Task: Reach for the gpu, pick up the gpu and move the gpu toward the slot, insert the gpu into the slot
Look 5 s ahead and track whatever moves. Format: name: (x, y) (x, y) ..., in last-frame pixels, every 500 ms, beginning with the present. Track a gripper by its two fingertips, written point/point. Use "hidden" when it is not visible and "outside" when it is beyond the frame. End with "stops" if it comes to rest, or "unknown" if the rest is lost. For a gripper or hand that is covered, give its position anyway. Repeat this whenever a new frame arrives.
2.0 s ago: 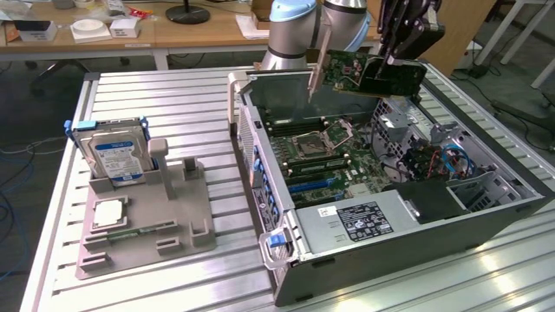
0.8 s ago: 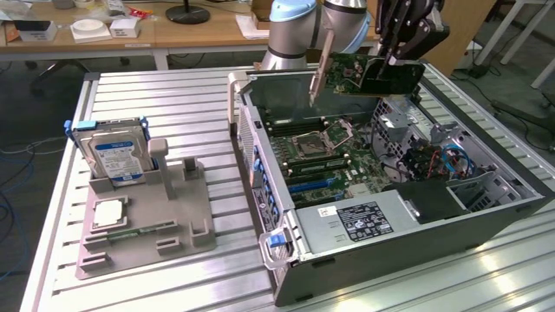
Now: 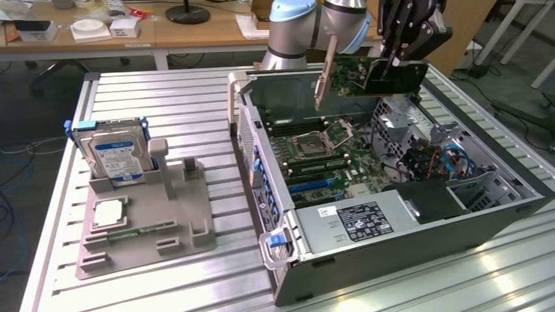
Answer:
graphics card with black fan: (374, 75) (374, 75) (371, 73) (367, 69) (366, 70) (365, 71) (365, 73) (365, 77) (363, 81) (361, 85) (359, 89)
gripper: (381, 75)/(386, 81) (381, 75)/(386, 82) (378, 72)/(382, 79) (375, 69)/(379, 76) (375, 70)/(379, 77) (374, 71)/(377, 78) (372, 72)/(377, 79) (373, 75)/(377, 82) (373, 79)/(378, 86) (371, 82)/(376, 88) (367, 86)/(372, 93)

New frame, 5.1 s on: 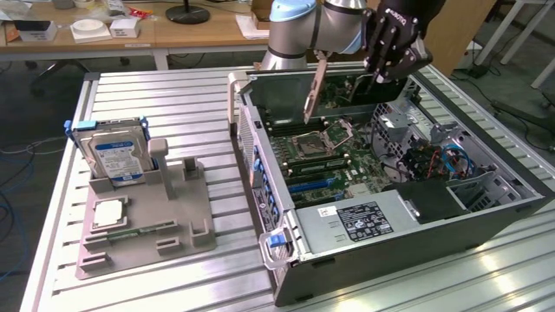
graphics card with black fan: (358, 89) (353, 94) (351, 98) (349, 102) (346, 105) (344, 109) (342, 112) (340, 115) (336, 119) (335, 121) (333, 125)
gripper: (366, 87)/(371, 94) (361, 92)/(366, 99) (360, 97)/(364, 103) (358, 101)/(362, 108) (355, 104)/(359, 111) (352, 105)/(356, 112) (350, 108)/(354, 115) (348, 113)/(351, 120) (344, 117)/(348, 124) (343, 119)/(347, 126) (341, 123)/(344, 130)

